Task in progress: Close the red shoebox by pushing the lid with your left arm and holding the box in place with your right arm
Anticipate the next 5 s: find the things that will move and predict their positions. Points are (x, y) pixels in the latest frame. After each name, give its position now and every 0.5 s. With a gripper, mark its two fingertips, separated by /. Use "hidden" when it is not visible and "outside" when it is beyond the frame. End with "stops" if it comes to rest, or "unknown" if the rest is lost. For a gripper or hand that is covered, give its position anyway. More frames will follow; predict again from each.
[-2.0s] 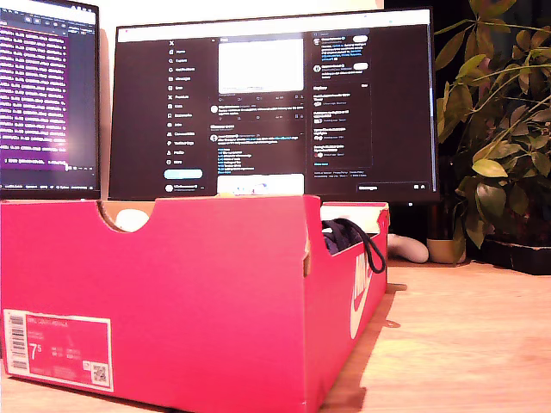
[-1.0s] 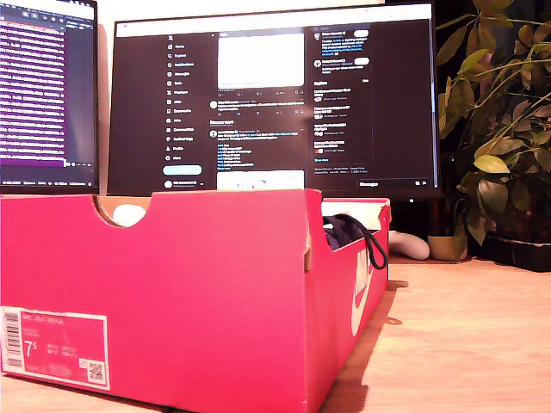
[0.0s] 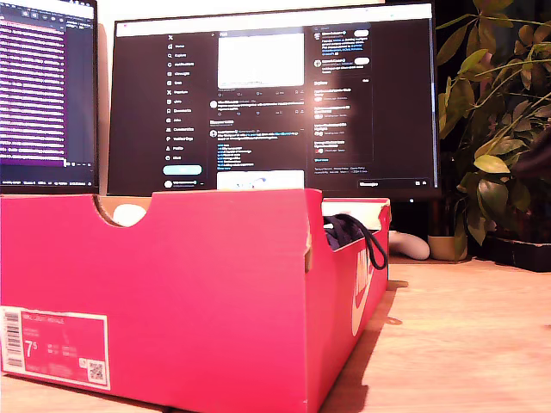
red shoebox: (191, 295) (191, 295) (191, 295) (191, 295) (189, 293) (187, 292) (189, 288) (195, 279) (196, 270) (193, 263) (189, 255)
right gripper: (516, 174)/(514, 169) (439, 212)/(437, 207) (394, 246)/(392, 240) (378, 263)/(375, 256) (370, 269)/(367, 262) (361, 275)/(359, 268) (357, 279)/(355, 272) (360, 283)/(357, 276) (362, 289)/(359, 281) (364, 295)/(360, 288) (365, 301)/(362, 294)

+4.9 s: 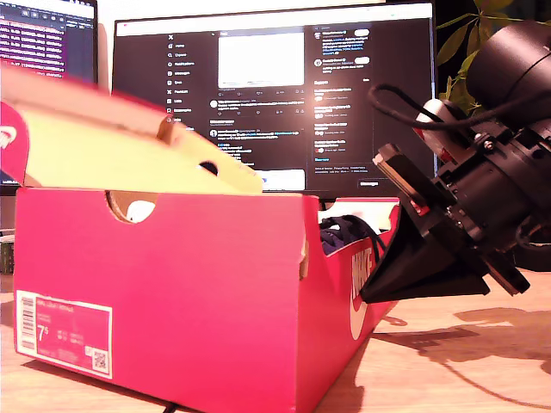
red shoebox: (189, 258) (189, 244) (182, 222) (197, 261) (207, 288) stops
left gripper: outside outside outside outside (160, 39)/(163, 36) (141, 41)/(144, 37) (122, 39)/(125, 34) (75, 46)/(78, 43) outside outside (20, 48)/(23, 43)
right gripper: (365, 300)/(362, 293) (366, 302)/(362, 295) (362, 299)/(359, 291) (410, 248)/(407, 240) (421, 193)/(418, 186) (397, 160)/(394, 155) (412, 150)/(409, 146) (469, 112)/(467, 108) (491, 105)/(488, 100) outside outside

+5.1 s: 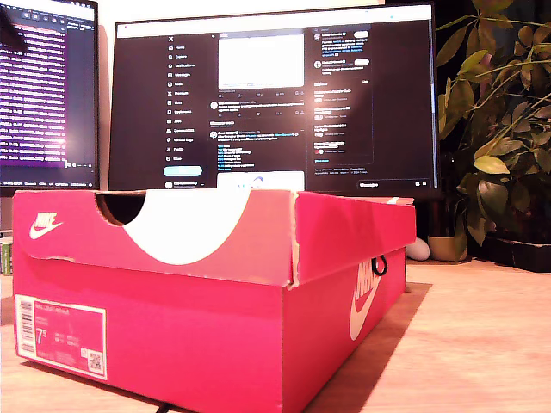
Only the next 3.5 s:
left gripper: (25, 52)/(28, 47) (9, 67)/(11, 62) outside outside outside outside outside outside

